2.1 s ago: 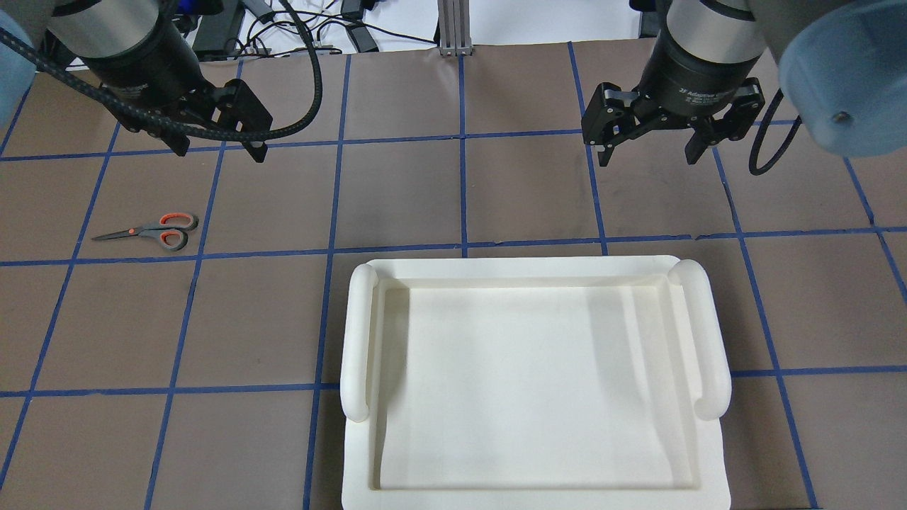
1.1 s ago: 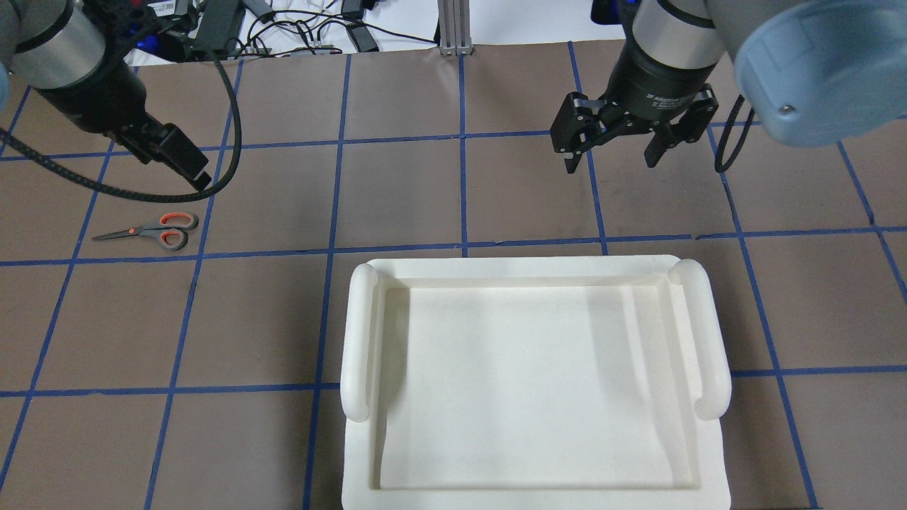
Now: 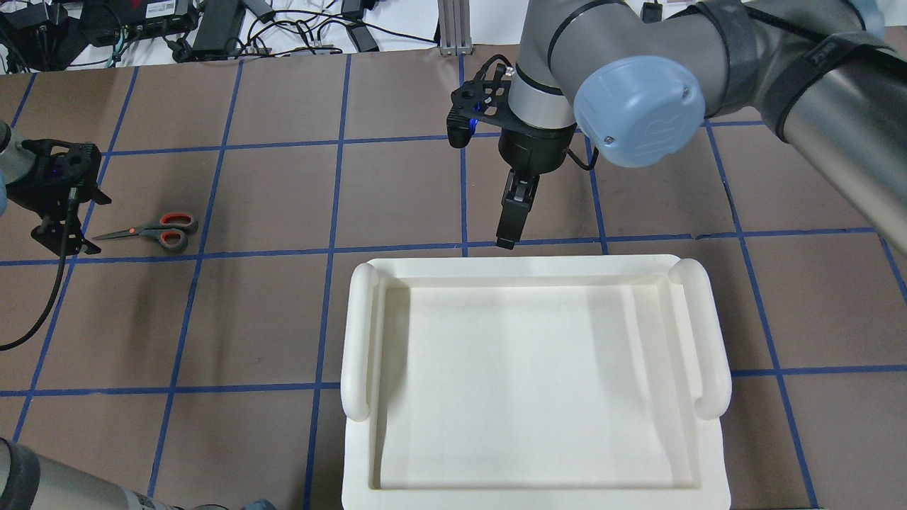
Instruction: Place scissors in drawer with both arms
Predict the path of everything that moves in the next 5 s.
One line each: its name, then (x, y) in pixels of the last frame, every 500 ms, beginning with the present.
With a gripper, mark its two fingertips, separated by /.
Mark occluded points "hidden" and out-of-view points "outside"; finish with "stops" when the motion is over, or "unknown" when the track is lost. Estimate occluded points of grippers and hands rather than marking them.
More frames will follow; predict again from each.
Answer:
orange-handled scissors: (150, 232) (150, 232) (150, 232) (150, 232) (150, 232) (150, 231) (150, 226) (149, 213) (149, 207) (153, 201) (161, 193)
wooden drawer with white handle: hidden hidden hidden hidden hidden hidden hidden hidden (509, 306) (504, 285) (502, 266)
robot's left gripper: (108, 205)/(98, 250) (130, 214)/(113, 256) (140, 212)/(125, 254) (147, 208)/(140, 248) (151, 212)/(145, 250) (153, 225)/(150, 240) (151, 221)/(148, 237) (149, 206)/(146, 222) (149, 199)/(146, 215) (153, 195)/(149, 212) (160, 186)/(156, 203)
robot's right gripper: (505, 245)/(518, 199) (515, 246)/(509, 206) (525, 255)/(511, 221) (528, 270)/(514, 237) (531, 282)/(516, 249) (530, 285)/(515, 252) (527, 287)/(518, 256) (528, 287)/(522, 261) (524, 268)/(518, 243) (518, 242)/(513, 218) (515, 222)/(510, 199)

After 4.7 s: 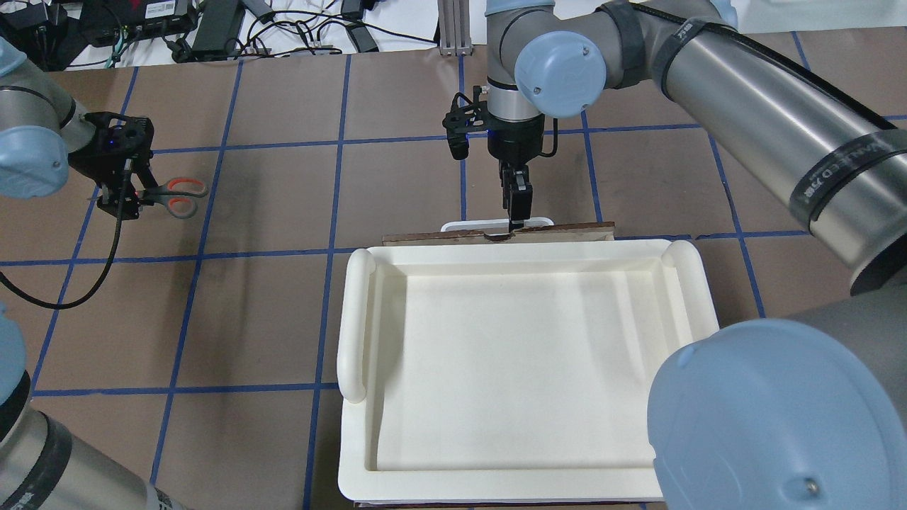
orange-handled scissors: (157, 197) (164, 191) (168, 188) (174, 184) (195, 174) (239, 168) (289, 165) (360, 181) (424, 201) (482, 220) (498, 236)
wooden drawer with white handle: (503, 275) (502, 260) (503, 249) (503, 240) stops
robot's left gripper: (157, 190)/(154, 207) (162, 183)/(159, 201) (167, 181)/(162, 199) (172, 178)/(168, 196) (188, 165)/(183, 183) (214, 156)/(210, 176) (285, 157)/(282, 177) (372, 174)/(371, 195) (432, 194)/(434, 215) (474, 213)/(479, 234) (486, 229)/(491, 250)
robot's right gripper: (517, 233)/(511, 210) (514, 214)/(509, 191) (516, 201)/(511, 178) (516, 192)/(511, 169) (514, 183)/(509, 155) (518, 152)/(515, 110) (578, 129)/(590, 80) (622, 139)/(668, 96) (641, 140)/(719, 124) (661, 129)/(749, 125) (640, 120)/(724, 122)

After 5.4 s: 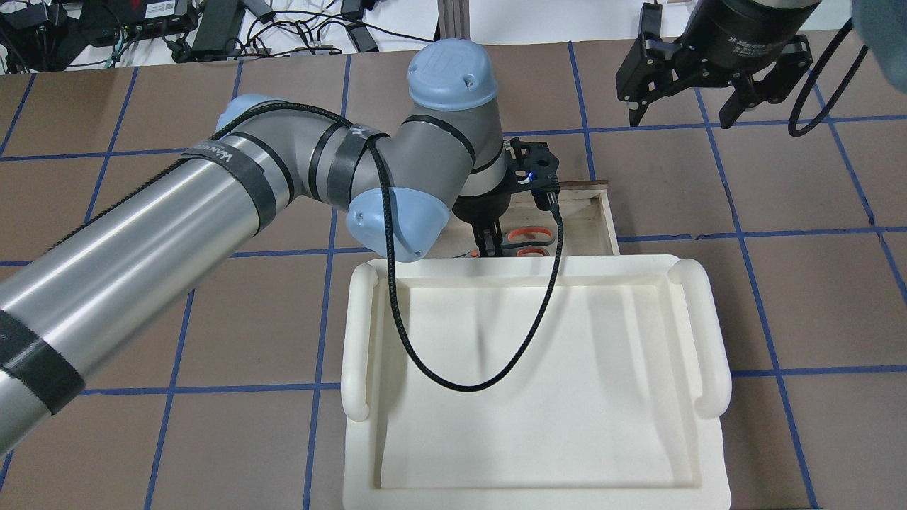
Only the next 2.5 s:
robot's left gripper: (490, 237)/(495, 262) (481, 198)/(489, 241) (405, 134)/(421, 176) (286, 105)/(316, 141) (230, 118)/(285, 139) (187, 142)/(260, 150)
robot's right gripper: (635, 119)/(719, 122) (630, 138)/(711, 140) stops

